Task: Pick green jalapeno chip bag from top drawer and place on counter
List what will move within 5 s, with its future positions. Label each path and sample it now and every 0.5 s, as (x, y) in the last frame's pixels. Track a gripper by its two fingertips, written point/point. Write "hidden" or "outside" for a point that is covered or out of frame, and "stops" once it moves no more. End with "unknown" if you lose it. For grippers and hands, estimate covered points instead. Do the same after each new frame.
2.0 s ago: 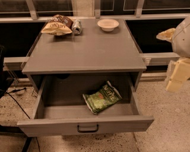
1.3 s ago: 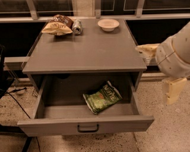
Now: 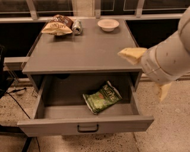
robot gripper: (118, 54)/(160, 101) (108, 60)/(151, 99) (101, 62)/(142, 97) (98, 65)/(138, 98) (97, 71)/(137, 99) (96, 77)/(136, 99) (92, 79)/(129, 99) (88, 81)/(123, 99) (86, 83)/(120, 99) (83, 86)/(117, 100) (83, 87)/(116, 102)

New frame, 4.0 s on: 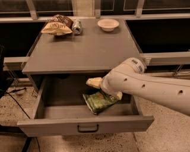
green jalapeno chip bag: (102, 98) (102, 98) (102, 98) (102, 98) (102, 98) (102, 98) (102, 98) (100, 97) (99, 96) (101, 96) (101, 96)
robot gripper: (86, 83)/(120, 99) (83, 86)/(117, 100) (83, 87)/(116, 102) (84, 87)/(116, 103) (86, 88)/(117, 104) (87, 88)/(117, 104) (91, 90)/(116, 103) (97, 93)/(111, 101) (98, 94)/(107, 99) (100, 94)/(108, 99) (100, 94)/(108, 98)

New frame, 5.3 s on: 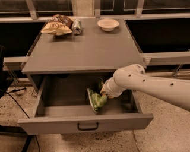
green jalapeno chip bag: (101, 95) (102, 93) (104, 91) (107, 89) (110, 87) (114, 89) (118, 91) (113, 80) (108, 64) (105, 56) (103, 53)
robot gripper: (100, 93)/(108, 98) (101, 91)/(109, 95) (103, 89)/(111, 93) (107, 86)/(115, 90) (111, 83)/(119, 88) (115, 83)/(123, 88) (119, 83)/(128, 88) (114, 72)/(123, 77) (109, 57)/(118, 61) (106, 52)/(115, 55) (104, 51)/(113, 55)

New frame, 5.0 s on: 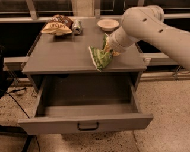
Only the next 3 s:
robot gripper: (104, 51)/(113, 55) (104, 48)/(112, 54) (103, 48)/(112, 54) (101, 46)/(112, 54) (96, 40)/(113, 55) (92, 36)/(115, 57) (92, 34)/(120, 58)

